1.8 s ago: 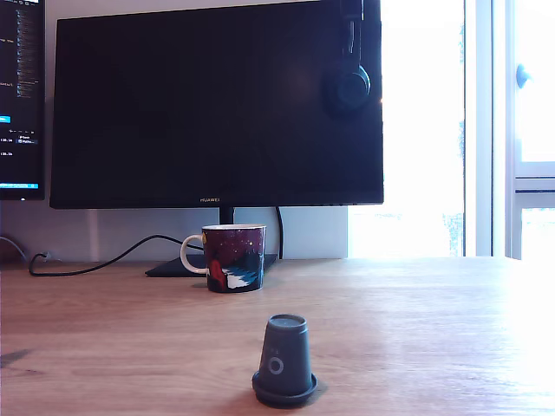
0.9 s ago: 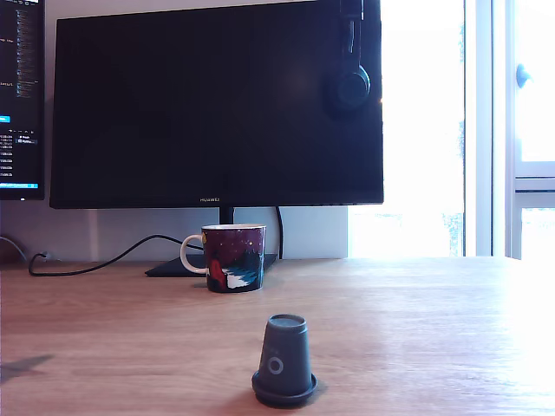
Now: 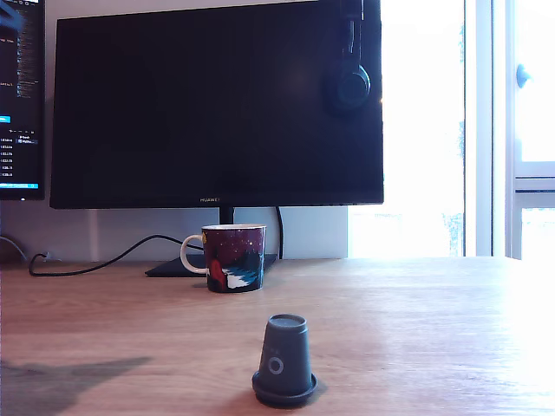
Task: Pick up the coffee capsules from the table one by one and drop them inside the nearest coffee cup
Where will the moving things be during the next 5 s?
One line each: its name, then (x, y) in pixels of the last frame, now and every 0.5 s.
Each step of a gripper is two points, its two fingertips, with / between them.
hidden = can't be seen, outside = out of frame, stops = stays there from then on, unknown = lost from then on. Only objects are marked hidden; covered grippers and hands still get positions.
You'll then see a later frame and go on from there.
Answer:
dark grey coffee capsule: (284, 361) (284, 361) (284, 361) (284, 361) (284, 361) (284, 361) (284, 361) (284, 361) (285, 362) (286, 362) (297, 344)
gripper: (15, 30)/(15, 30) (113, 56)/(113, 56) (120, 182)/(120, 182) (102, 239)/(104, 237) (129, 259)/(146, 255) (171, 261)/(203, 257) (201, 297)/(238, 303) (272, 302)/(322, 308) (290, 336)/(347, 346) (287, 369)/(336, 382) (305, 359)/(325, 364)

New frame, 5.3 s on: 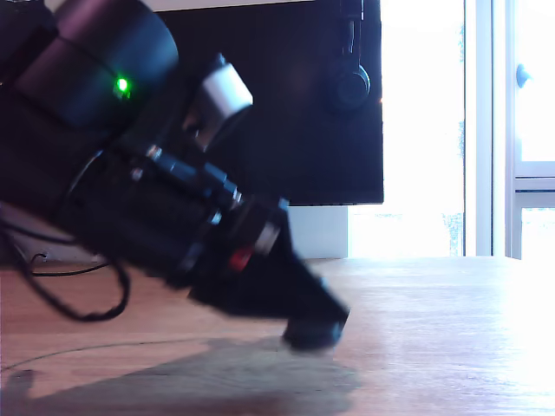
dark grey coffee capsule: (313, 315) (253, 258) (193, 227) (163, 218) (168, 200) (189, 173) (211, 172) (228, 203) (230, 215) hidden hidden
gripper: (324, 315)/(344, 317) (256, 256)/(273, 254) (187, 223)/(202, 220) (160, 214)/(175, 211) (161, 209)/(176, 206) (186, 163)/(200, 159) (211, 177)/(225, 173) (233, 210)/(247, 207) (231, 221)/(244, 219) (225, 222)/(242, 220) (223, 225)/(250, 221)

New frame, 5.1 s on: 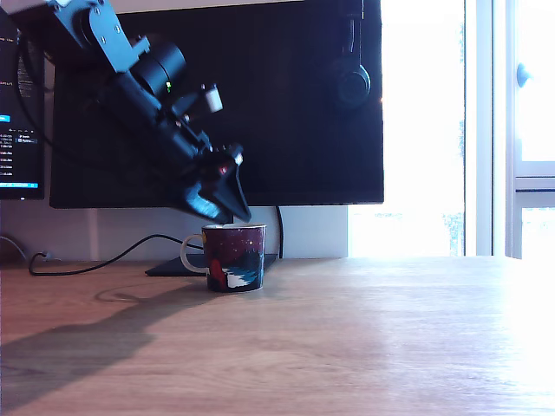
mint green coffee capsule: hidden hidden (262, 365) (131, 339) (131, 339) (133, 339) (135, 338) (136, 338) (135, 338) (132, 339) (129, 339)
gripper: (226, 224)/(249, 220) (210, 168)/(211, 168) (156, 191)/(156, 191) (120, 218)/(120, 218) (113, 216)/(113, 216) (106, 225)/(107, 224) (86, 158)/(86, 158) (77, 153)/(77, 153) (64, 199)/(64, 198) (37, 270)/(61, 257) (20, 262)/(92, 230)

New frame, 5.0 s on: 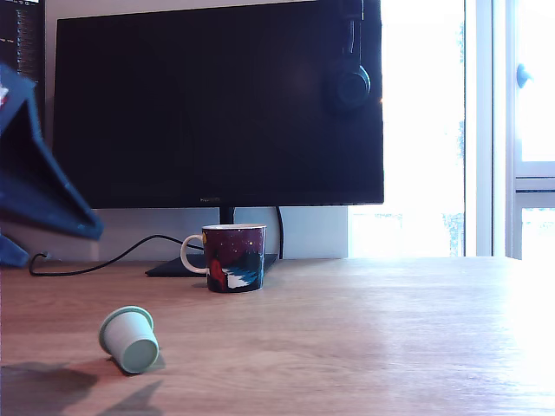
mint green coffee capsule: (129, 339) (129, 339) (129, 339) (133, 339) (138, 340) (180, 329) (247, 306) (269, 298) (265, 299) (265, 299) (271, 298)
mint green capsule lid: (126, 329) (126, 329) (126, 329) hidden hidden hidden (427, 285) (541, 263) hidden hidden hidden
gripper: (20, 262)/(92, 230) (46, 220)/(123, 176) (74, 280)/(159, 246) (96, 341)/(184, 311) (110, 353)/(173, 333) (130, 350)/(176, 339) (184, 333)/(202, 329) (187, 323)/(205, 319) (199, 296)/(217, 291) (226, 241)/(272, 212) (229, 221)/(292, 185)

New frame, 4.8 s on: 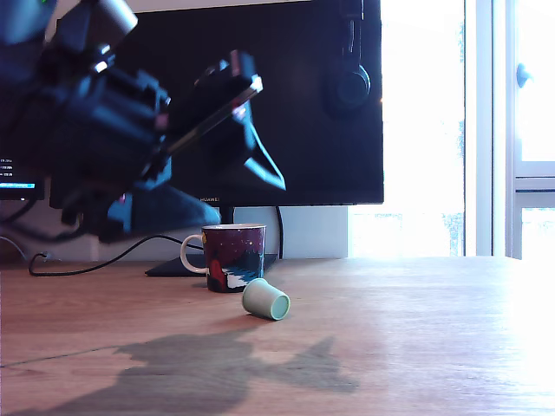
mint green coffee capsule: (265, 299) (273, 297) (272, 298) (271, 298) (275, 298) (279, 297) (295, 234) (278, 189) (252, 178) (239, 182) (227, 186)
gripper: (218, 217)/(278, 179) (255, 233)/(322, 204) (242, 268)/(305, 240) (246, 302)/(304, 273) (252, 313)/(296, 292) (269, 312)/(295, 299) (280, 270)/(307, 265) (280, 176)/(304, 170) (215, 181)/(235, 174) (219, 175)/(238, 169) (222, 191)/(241, 186)

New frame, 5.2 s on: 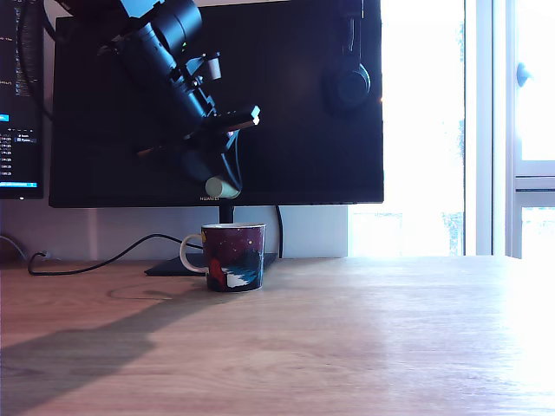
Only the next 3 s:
mint green coffee capsule: (222, 188) (220, 190) (238, 213) hidden hidden hidden hidden
gripper: (218, 195)/(237, 191) (217, 196)/(236, 192) (224, 182)/(251, 176) (223, 186)/(253, 180) (229, 136)/(231, 135) (133, 135)/(133, 135) (8, 100)/(9, 99)

